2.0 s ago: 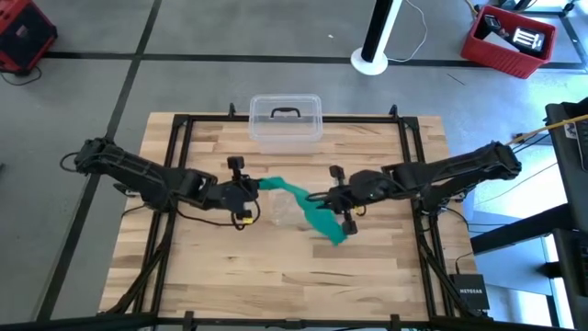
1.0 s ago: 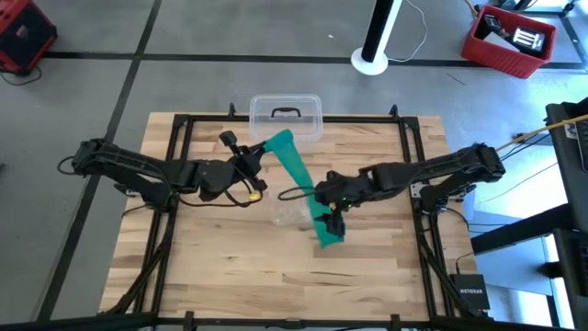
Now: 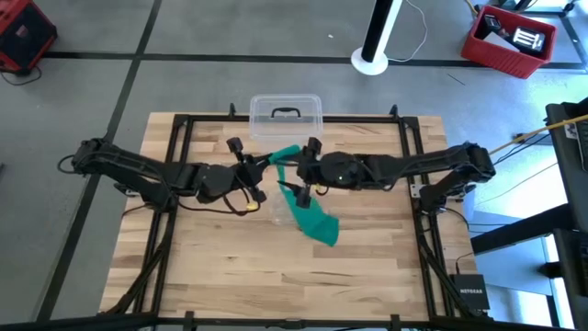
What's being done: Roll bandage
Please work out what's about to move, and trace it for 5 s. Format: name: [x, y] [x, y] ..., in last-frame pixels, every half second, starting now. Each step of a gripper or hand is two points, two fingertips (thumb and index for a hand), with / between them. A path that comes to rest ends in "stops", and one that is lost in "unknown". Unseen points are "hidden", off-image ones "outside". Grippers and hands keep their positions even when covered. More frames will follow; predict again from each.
green bandage: [304, 199] [303, 199] [302, 199] [303, 205] [302, 205] [302, 208] stops
robot's left gripper: [272, 155]/[273, 156] [272, 157]/[272, 158] [272, 159]/[273, 160] [275, 170]/[275, 170] [275, 173]/[275, 173] [275, 180]/[275, 180] [275, 180]/[275, 181] [276, 185]/[276, 186] [276, 184]/[276, 185] [276, 189]/[276, 190] [275, 189]/[275, 190]
robot's right gripper: [278, 182]/[283, 159] [271, 185]/[275, 162] [278, 196]/[279, 172] [270, 194]/[272, 170] [283, 203]/[282, 179] [277, 200]/[277, 176] [277, 205]/[275, 181] [273, 198]/[273, 173] [282, 207]/[280, 183] [298, 201]/[299, 179] [293, 196]/[293, 184]

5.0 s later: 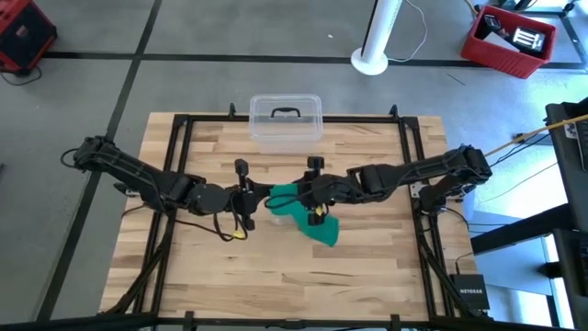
green bandage: [304, 211] [304, 213] [304, 215] [305, 216] [304, 214] [303, 214] [303, 212] [298, 209] [295, 207] [292, 199] [280, 189]
robot's left gripper: [275, 189]/[275, 190] [272, 186]/[272, 191] [278, 174]/[280, 184] [267, 192]/[267, 202] [270, 189]/[271, 199] [276, 187]/[277, 197] [275, 187]/[275, 187] [275, 184]/[275, 184] [276, 181]/[276, 181] [272, 169]/[272, 169] [250, 140]/[250, 141]
robot's right gripper: [293, 196]/[293, 184] [295, 191]/[295, 188] [295, 193]/[295, 190] [297, 193]/[297, 191] [295, 194]/[295, 191] [294, 197]/[294, 194] [311, 196]/[312, 184] [317, 210]/[318, 187] [296, 221]/[295, 199] [295, 214]/[295, 209] [302, 231]/[302, 231]

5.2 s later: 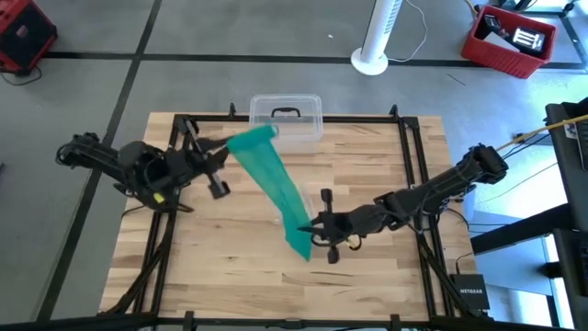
green bandage: [274, 186] [274, 196] [275, 204] [276, 206] [276, 208] [277, 214] [281, 216] [282, 218] [282, 221] [281, 223] [282, 216]
robot's left gripper: [240, 139]/[240, 139] [258, 175]/[259, 175] [258, 169]/[258, 169] [259, 171]/[259, 171] [257, 170]/[257, 171] [248, 198]/[248, 199] [260, 214]/[260, 214] [261, 199]/[261, 199] [264, 205]/[265, 205] [267, 214]/[267, 215] [266, 211]/[266, 212]
robot's right gripper: [297, 228]/[297, 228] [294, 214]/[294, 203] [298, 225]/[298, 205] [279, 220]/[278, 203] [280, 207]/[280, 206] [283, 189]/[283, 189] [283, 184]/[284, 179] [300, 212]/[302, 194] [307, 234]/[308, 227] [287, 244]/[288, 246] [282, 251]/[281, 245]

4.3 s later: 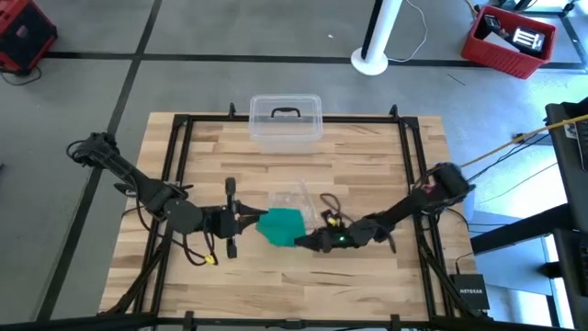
green bandage: [281, 226] [281, 219] [282, 212] [282, 205] [284, 212] [282, 217] [285, 222] [292, 211] [299, 200] [291, 199] [288, 201]
robot's left gripper: [267, 214]/[267, 215] [267, 213]/[267, 214] [263, 200]/[263, 200] [264, 180]/[264, 180] [265, 189]/[265, 190] [261, 215]/[261, 215] [262, 256]/[262, 257] [269, 213]/[270, 214] [266, 171]/[266, 171] [271, 164]/[271, 164] [271, 173]/[271, 173]
robot's right gripper: [294, 241]/[294, 240] [282, 250]/[282, 248] [291, 257]/[288, 245] [293, 225]/[294, 209] [282, 211]/[284, 198] [281, 189]/[282, 188] [300, 164]/[300, 163] [306, 191]/[306, 191] [308, 240]/[308, 239] [287, 239]/[287, 239] [283, 238]/[284, 219]

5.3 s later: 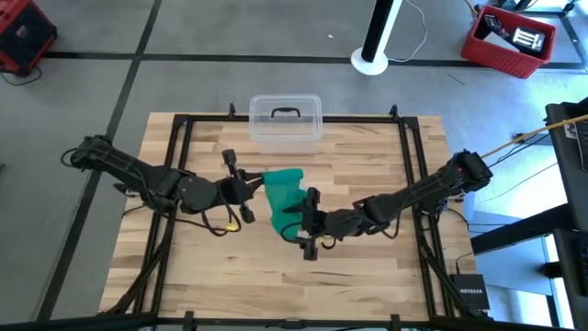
green bandage: [287, 202] [288, 201] [291, 197] [289, 198] [287, 199] [285, 202] [283, 210] [283, 211] [283, 213] [282, 204] [281, 213]
robot's left gripper: [270, 174]/[270, 174] [271, 174]/[271, 174] [272, 177]/[273, 177] [272, 176]/[272, 177] [269, 174]/[269, 174] [269, 177]/[269, 177] [272, 192]/[272, 192] [273, 191]/[273, 192] [273, 191]/[273, 192] [261, 170]/[261, 170] [265, 194]/[265, 195]
robot's right gripper: [281, 235]/[283, 212] [289, 235]/[289, 211] [297, 226]/[296, 202] [295, 232]/[293, 207] [314, 227]/[314, 203] [323, 231]/[324, 208] [303, 234]/[305, 212] [286, 230]/[287, 210] [280, 224]/[280, 219] [298, 240]/[298, 240] [289, 220]/[289, 220]

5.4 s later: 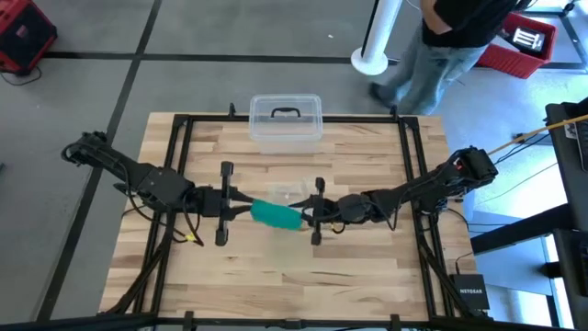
green bandage: [276, 215] [275, 213] [275, 211] [274, 211] [274, 213] [273, 218] [279, 217] [286, 212] [291, 211] stops
hand on the left: outside outside outside outside [286, 42]/[288, 55] [265, 42]/[267, 55] [257, 39]/[258, 52] [282, 31]/[281, 44] [319, 22]/[315, 34] [321, 20]/[318, 32] [324, 17]/[321, 29]
hand on the right: outside outside outside [302, 11]/[300, 16] [288, 35]/[288, 43] [260, 47]/[261, 55] [249, 43]/[251, 52] [276, 36]/[278, 45] [316, 28]/[316, 38] [319, 26]/[319, 35] [322, 23]/[322, 32]
robot's left gripper: [264, 206]/[264, 206] [265, 198]/[265, 198] [265, 196]/[265, 197] [265, 196]/[265, 197] [265, 198]/[265, 198] [258, 224]/[257, 224] [257, 246]/[257, 247] [268, 210]/[268, 211] [275, 179]/[275, 180] [284, 189]/[284, 190] [283, 190]/[283, 190]
robot's right gripper: [288, 213]/[289, 206] [299, 230]/[299, 211] [280, 235]/[284, 217] [285, 231]/[288, 213] [273, 224]/[274, 212] [286, 193]/[286, 193] [297, 169]/[298, 169] [298, 187]/[298, 187] [300, 247]/[300, 247] [288, 253]/[287, 251] [284, 254]/[284, 233]

